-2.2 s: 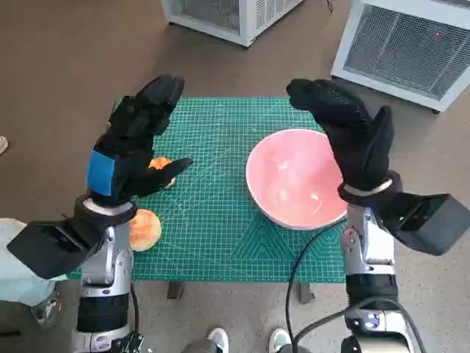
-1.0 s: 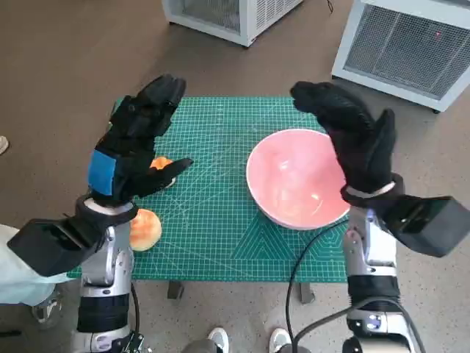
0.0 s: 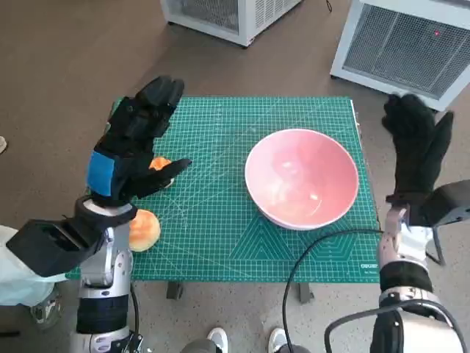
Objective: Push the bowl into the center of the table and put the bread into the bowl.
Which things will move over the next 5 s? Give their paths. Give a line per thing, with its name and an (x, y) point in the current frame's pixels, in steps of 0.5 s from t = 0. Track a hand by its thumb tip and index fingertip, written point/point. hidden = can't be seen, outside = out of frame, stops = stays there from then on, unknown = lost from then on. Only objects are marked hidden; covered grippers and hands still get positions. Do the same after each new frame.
pink bowl: (302, 179) (302, 179) (302, 179) (291, 180) (273, 181) (255, 181) (241, 182) stops
left: (189, 161)/(181, 82) (186, 162)/(177, 83) (183, 163)/(173, 84) (177, 166)/(164, 86) (168, 172)/(153, 91) (161, 178)/(142, 99) (153, 183)/(131, 104) (153, 184)/(131, 105) (166, 173)/(149, 95) (178, 165)/(165, 86) (188, 161)/(178, 79)
right: (450, 113)/(408, 96) (428, 122)/(389, 109) (406, 130)/(370, 122) (385, 130)/(351, 125) (365, 125)/(331, 120) (350, 118)/(314, 113) (336, 114)/(300, 110) (335, 113)/(298, 110) (356, 90)/(310, 80) (369, 82)/(313, 66) (372, 94)/(302, 75)

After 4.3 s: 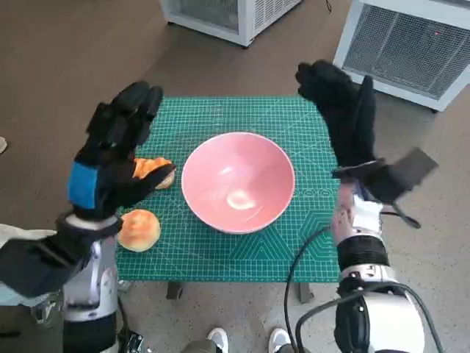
left: (174, 167)/(159, 89) (184, 163)/(172, 82) (194, 159)/(185, 75) (204, 155)/(198, 68) (151, 150)/(150, 70) (126, 171)/(131, 104) (131, 182)/(142, 131) (141, 188)/(154, 141) (151, 193)/(166, 151) (152, 194)/(167, 154) (151, 189)/(167, 154)
right: (368, 77)/(317, 63) (371, 89)/(306, 71) (374, 101)/(296, 80) (377, 113)/(285, 88) (376, 112)/(284, 88) (372, 113)/(282, 90) (370, 113)/(282, 91) (369, 113)/(282, 92) (369, 113)/(282, 92) (372, 112)/(283, 90) (373, 112)/(283, 90)

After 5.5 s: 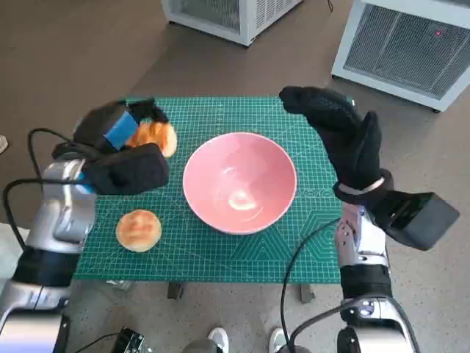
oblong ridged bread: (148, 139) (175, 129) (219, 146) (241, 171) (239, 186) (237, 198) stops
left: (151, 159)/(167, 120) (175, 150)/(195, 105) (212, 165)/(242, 124) (231, 184)/(268, 147) (229, 193)/(272, 152) (221, 204)/(268, 155) (188, 221)/(229, 147) (142, 242)/(175, 152) (120, 262)/(154, 176) (131, 270)/(164, 193) (138, 260)/(163, 197)
right: (372, 113)/(282, 92) (373, 114)/(282, 93) (373, 115)/(283, 94) (375, 116)/(284, 95) (377, 118)/(285, 96) (378, 119)/(285, 97) (375, 119)/(283, 98) (371, 119)/(279, 99) (364, 118)/(273, 102) stops

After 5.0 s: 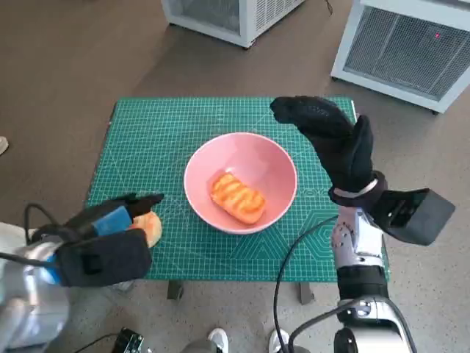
round bread bun: (139, 230) (139, 230) (138, 232) (138, 223) (139, 203) (145, 180) (172, 150) (216, 146) (239, 155) (248, 171) (248, 170)
left: (138, 260)/(163, 197) (139, 256)/(156, 203) (138, 252)/(152, 211) (133, 242)/(152, 205) (129, 223)/(152, 182) (131, 199)/(157, 156) (158, 166)/(185, 128) (202, 158)/(234, 126) (222, 165)/(257, 138) (229, 179)/(264, 142) (228, 185)/(265, 118)
right: (363, 116)/(273, 104) (366, 116)/(275, 103) (368, 117)/(275, 103) (367, 117)/(275, 103) (367, 117)/(274, 104) (366, 118)/(274, 104) (368, 120)/(276, 104) (370, 122)/(278, 105) (377, 124)/(285, 104) stops

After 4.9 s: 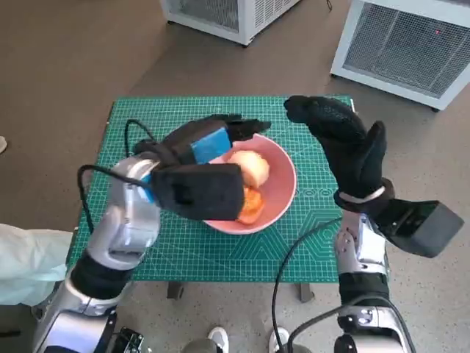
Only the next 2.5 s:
left: (229, 188)/(269, 125) (222, 174)/(245, 90) (204, 158)/(195, 72) (188, 157)/(173, 68) (178, 160)/(167, 67) (184, 161)/(173, 68)
right: (380, 123)/(286, 102) (380, 121)/(286, 101) (382, 111)/(285, 88) (375, 104)/(280, 77) (366, 105)/(276, 79) (371, 103)/(281, 74)

